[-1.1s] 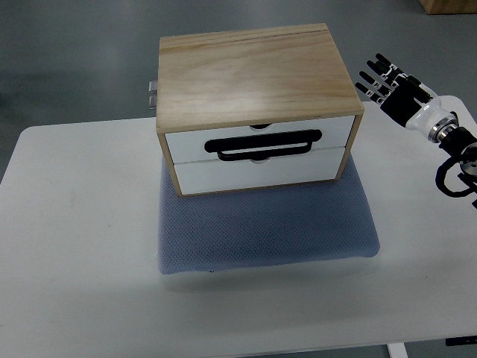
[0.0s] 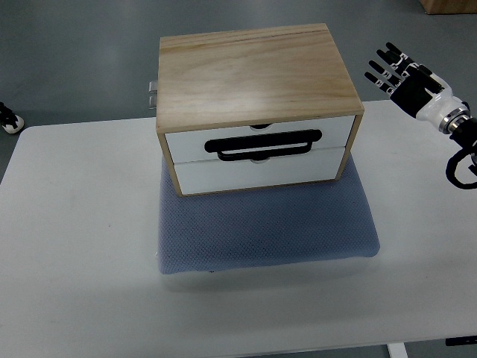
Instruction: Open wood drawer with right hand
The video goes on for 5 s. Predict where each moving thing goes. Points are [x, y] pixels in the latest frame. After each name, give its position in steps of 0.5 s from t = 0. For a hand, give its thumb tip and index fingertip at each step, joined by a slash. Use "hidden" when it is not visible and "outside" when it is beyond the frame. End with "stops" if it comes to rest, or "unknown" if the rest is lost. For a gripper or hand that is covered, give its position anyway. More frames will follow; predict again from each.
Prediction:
white-fronted wooden drawer with black handle: [260, 136] [260, 136] [260, 136] [260, 136] [260, 136] [260, 136] [260, 136] [260, 136] [260, 137] [260, 144] [262, 151]
black and white robot hand: [408, 69]/[388, 44] [413, 60]/[396, 37] [418, 51]/[404, 30] [403, 63]/[385, 39] [359, 108]/[325, 72] [315, 152]/[266, 106] [297, 174]/[244, 124] [301, 186]/[247, 140] [298, 192]/[247, 144] [298, 204]/[245, 156] [303, 217]/[246, 170]

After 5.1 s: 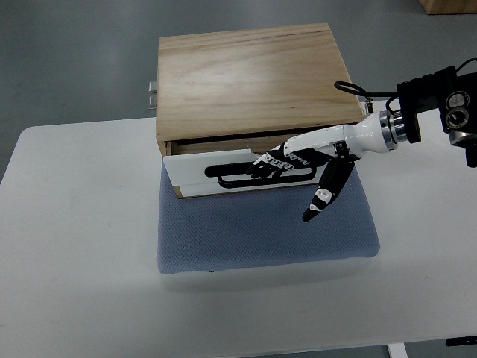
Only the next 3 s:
white-fronted wooden drawer with black handle: [262, 153] [265, 161] [265, 163] stops
black and white robot hand: [304, 220]/[246, 172] [313, 237]/[249, 189] [322, 235]/[250, 183] [330, 232]/[251, 177] [373, 173]/[320, 129] [417, 114]/[389, 80] [443, 78]/[430, 50]

